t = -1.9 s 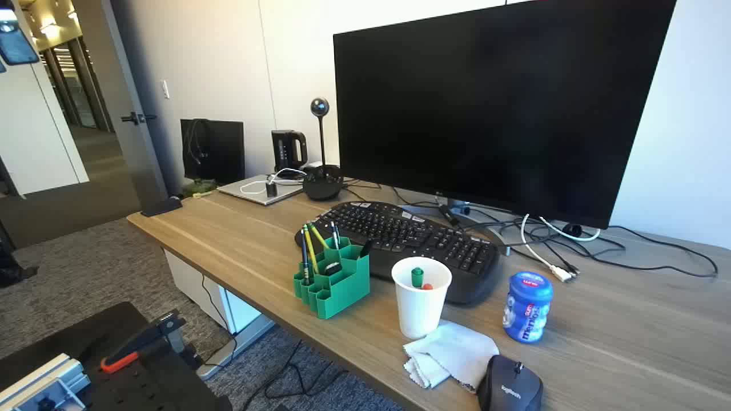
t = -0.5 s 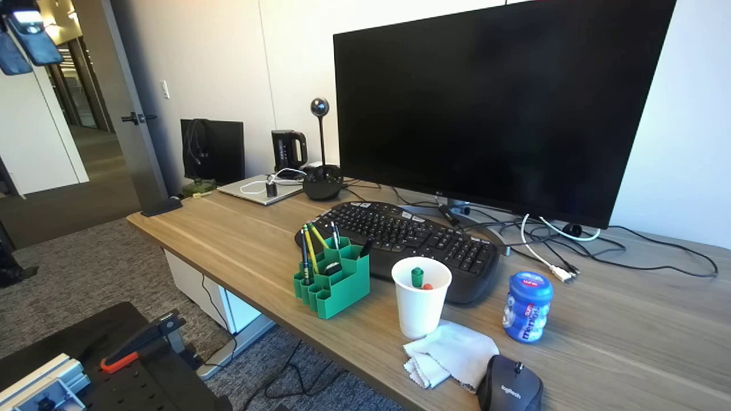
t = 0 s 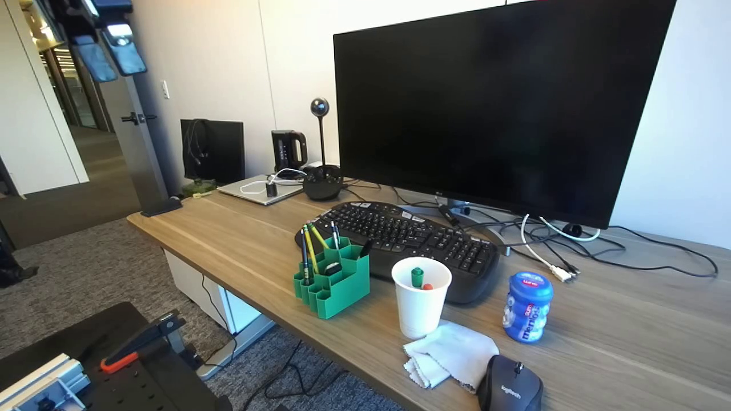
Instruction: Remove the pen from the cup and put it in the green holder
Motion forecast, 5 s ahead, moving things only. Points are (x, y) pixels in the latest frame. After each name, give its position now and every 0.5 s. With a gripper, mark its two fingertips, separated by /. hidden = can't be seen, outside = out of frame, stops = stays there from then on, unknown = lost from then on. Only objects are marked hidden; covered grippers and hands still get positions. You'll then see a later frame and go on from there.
gripper: (137, 72)/(110, 80) (224, 85)/(197, 94) (275, 116)/(249, 117) (316, 124)/(291, 122) (363, 113)/(333, 111) (418, 115)/(382, 112) (395, 83)/(368, 74) (391, 76)/(364, 68) (392, 82)/(365, 73) (394, 127)/(365, 116) (398, 159)/(364, 146)

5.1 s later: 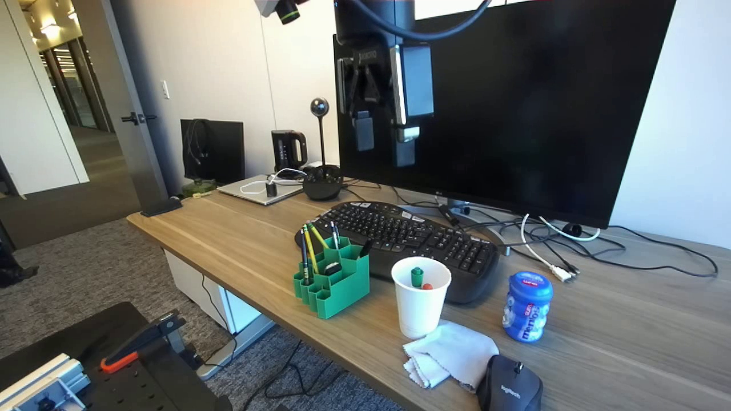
gripper: (404, 165)/(368, 151) (408, 171)/(368, 156) (407, 173)/(368, 158) (411, 196)/(379, 179) (419, 214)/(391, 195) (428, 232)/(402, 210) (427, 248)/(406, 227) (424, 261)/(404, 238) (428, 269)/(408, 246) stops

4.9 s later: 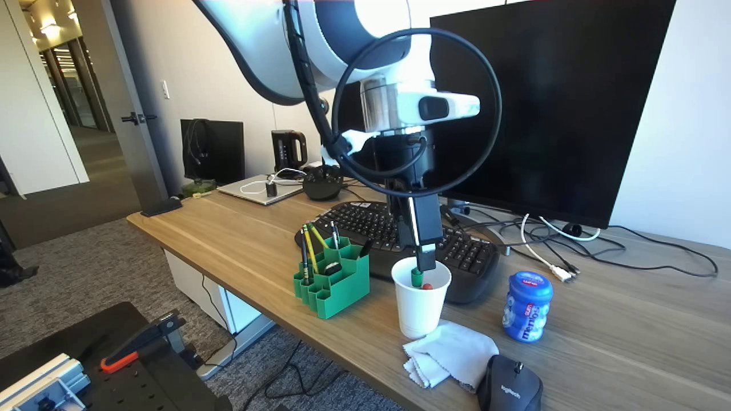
green marker pen: (418, 298) (418, 298) (418, 298) (418, 298) (418, 298) (420, 298) (423, 290) (425, 270) (420, 239) (406, 221) (385, 211)
gripper: (427, 268)/(408, 245) (429, 269)/(410, 246) (427, 277)/(410, 254) (424, 281)/(408, 258) (422, 282)/(412, 265) (421, 279)/(418, 274) (426, 270)/(422, 266) (427, 250)/(424, 246) (424, 215)/(421, 212) (408, 193)/(404, 190) (388, 176)/(384, 173)

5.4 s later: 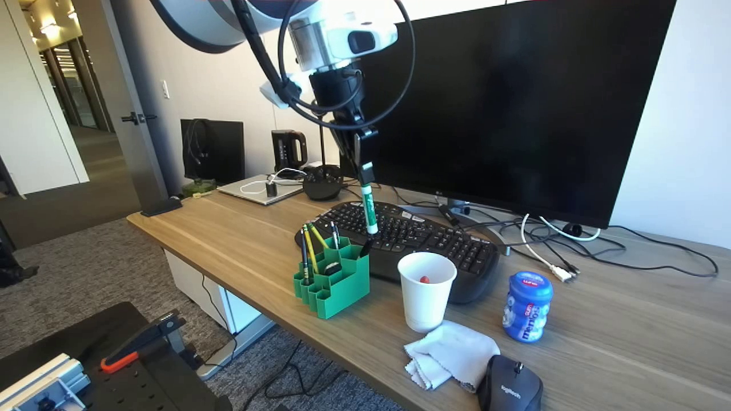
green marker pen: (369, 203) (354, 209) (344, 216) (336, 226) (328, 237) (321, 248) (316, 250) (312, 252) (309, 252) (314, 249) (320, 250)
gripper: (369, 181)/(364, 178) (356, 189)/(351, 185) (344, 195)/(339, 192) (335, 199)/(330, 195) (328, 216)/(323, 212) (325, 227)/(319, 223) (328, 231)/(322, 227) (320, 230)/(314, 226) (310, 229)/(303, 225) (314, 231)/(307, 228) (320, 229)/(313, 226)

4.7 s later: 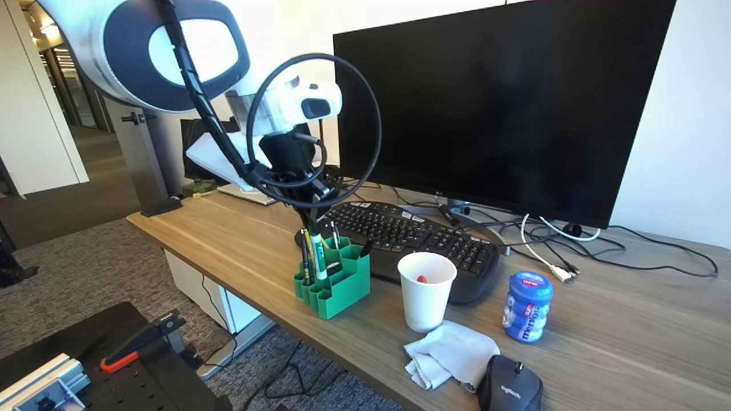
green marker pen: (319, 250) (321, 250) (327, 247) (333, 242) (341, 245) (340, 260) (334, 266) (327, 268) (335, 265) (338, 269) (338, 270)
gripper: (319, 230)/(312, 226) (322, 229)/(314, 226) (328, 228)/(320, 224) (334, 220)/(327, 216) (342, 221)/(334, 218) (344, 238)/(336, 234) (335, 243)/(328, 239) (330, 245)/(323, 240) (337, 242)/(330, 238) (341, 247)/(334, 243) (341, 249)/(334, 244)

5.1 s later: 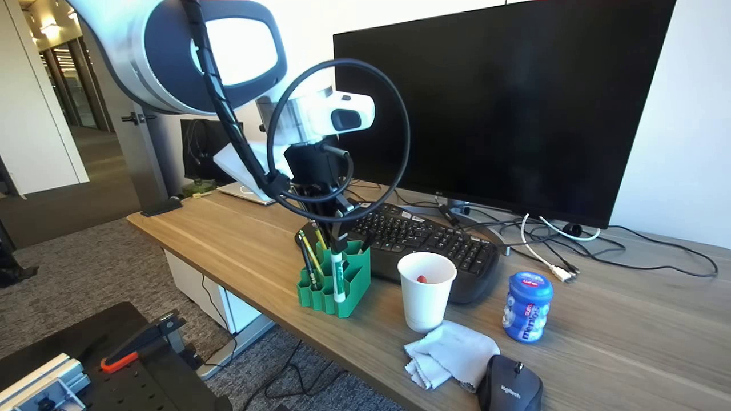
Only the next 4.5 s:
green marker pen: (338, 271) (341, 266) (343, 265) (345, 265) (350, 262) (354, 259) (356, 260) (363, 263) stops
gripper: (341, 249)/(334, 244) (343, 244)/(336, 240) (347, 244)/(341, 240) (347, 244)/(340, 240) (352, 241)/(345, 237) (356, 239)/(349, 235) (357, 239)/(350, 235) (366, 243)/(359, 238) stops

